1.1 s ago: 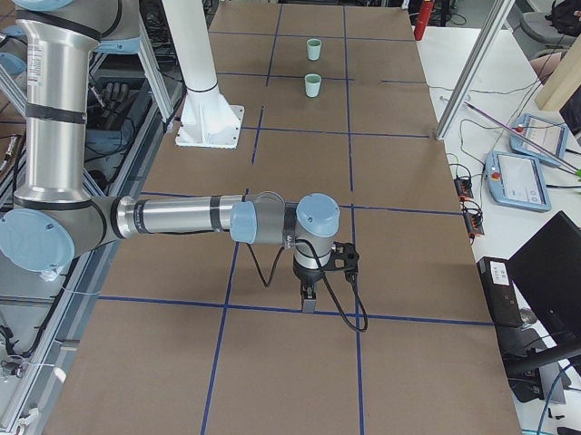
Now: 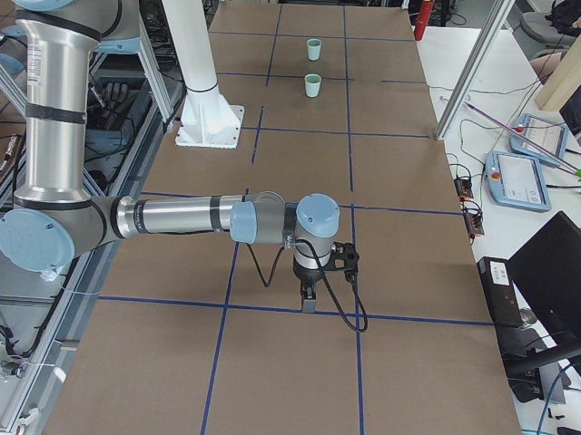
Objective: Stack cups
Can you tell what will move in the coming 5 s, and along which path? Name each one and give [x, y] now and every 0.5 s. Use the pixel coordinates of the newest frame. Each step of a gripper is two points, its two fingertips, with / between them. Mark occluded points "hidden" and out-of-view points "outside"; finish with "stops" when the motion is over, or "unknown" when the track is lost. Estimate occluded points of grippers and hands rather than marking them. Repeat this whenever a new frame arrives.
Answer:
pale green cup: [314, 49] [314, 49] [314, 49] [314, 49] [314, 49] [314, 49] [317, 48] [322, 49] [318, 58] [316, 64] [315, 72]
right gripper: outside outside [323, 28]/[323, 24] [320, 33]/[320, 30] [316, 39]/[316, 36] [312, 44]/[312, 41] [316, 43]/[316, 40] [320, 44]/[320, 41] [315, 52]/[315, 49] [312, 58]/[312, 56] [311, 62]/[311, 58]

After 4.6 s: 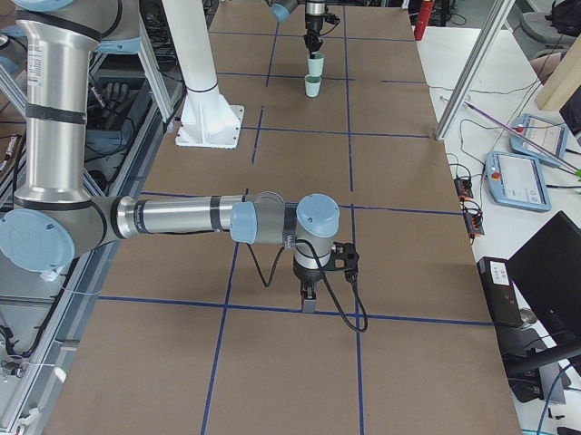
pale green cup: [316, 64] [314, 73] [313, 79] stops
right gripper: [312, 59]/[312, 56] [311, 62]/[311, 59] [312, 57]/[312, 54] [315, 38]/[315, 35] [318, 20]/[318, 17] outside outside outside outside outside outside

